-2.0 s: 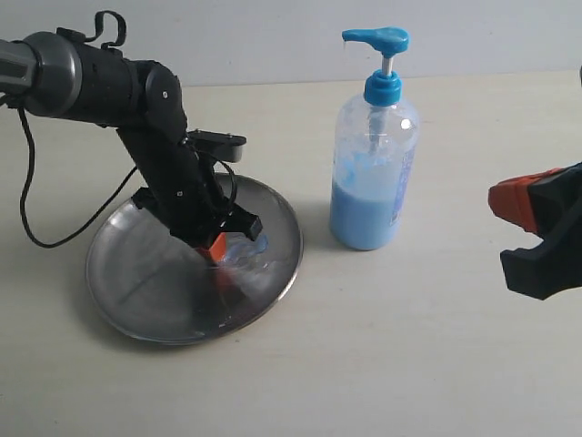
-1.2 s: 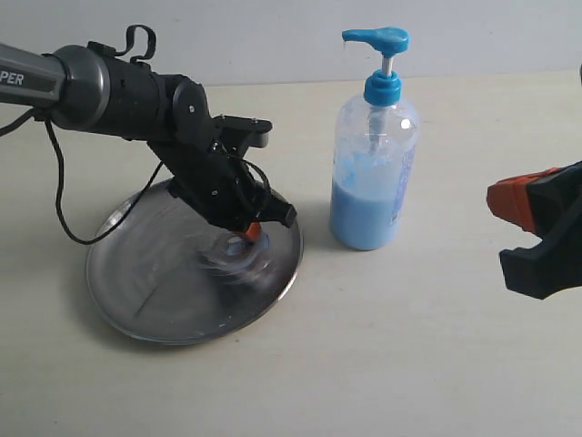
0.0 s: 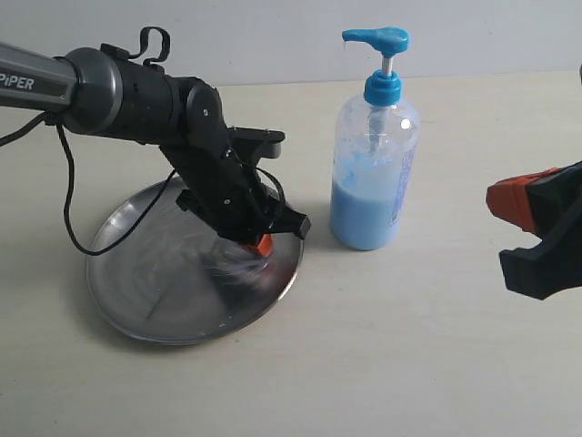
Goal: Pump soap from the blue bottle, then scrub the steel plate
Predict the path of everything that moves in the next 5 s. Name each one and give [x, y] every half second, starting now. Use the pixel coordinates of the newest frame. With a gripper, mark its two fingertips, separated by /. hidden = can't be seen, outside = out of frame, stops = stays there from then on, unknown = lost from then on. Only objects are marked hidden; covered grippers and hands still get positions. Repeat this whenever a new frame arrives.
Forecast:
robot's left gripper: [273, 253]/[274, 253] [254, 234]/[255, 234] [235, 247]/[236, 247] [274, 241]/[275, 241] [226, 238]/[227, 238] [268, 255]/[268, 255] [250, 230]/[250, 230] [261, 253]/[261, 253] [263, 234]/[264, 234] [237, 250]/[238, 250] [279, 257]/[280, 257]

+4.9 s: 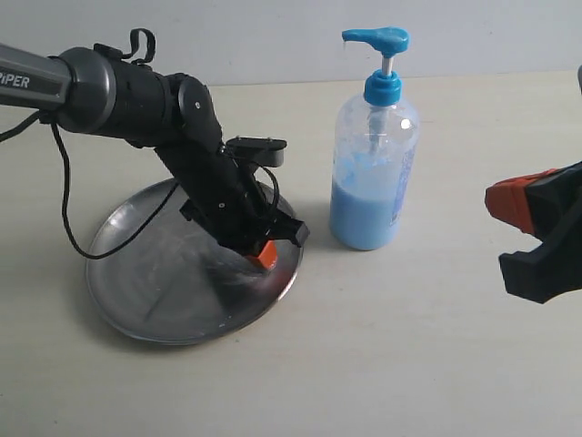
robot's left gripper: [277, 267]/[277, 267] [263, 185]/[264, 185] [195, 143]/[195, 143] [80, 109]/[81, 110] outside outside outside outside outside outside outside
robot's right gripper: [491, 199]/[492, 198] [488, 197]/[489, 196] [493, 196]/[493, 196] [512, 177]/[513, 176] [549, 162]/[549, 162] [565, 155]/[566, 154] [565, 154]/[566, 154] [565, 154]/[566, 154] [565, 154]/[566, 154] [564, 147]/[564, 147] [563, 147]/[564, 146]

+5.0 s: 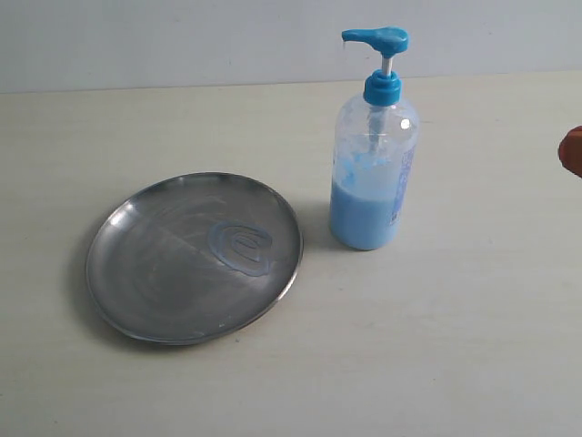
robot's right gripper: [563, 147]/[564, 146] [563, 147]/[564, 146] [563, 147]/[564, 146] [563, 147]/[564, 146] [565, 146]/[566, 145] outside outside outside outside outside outside

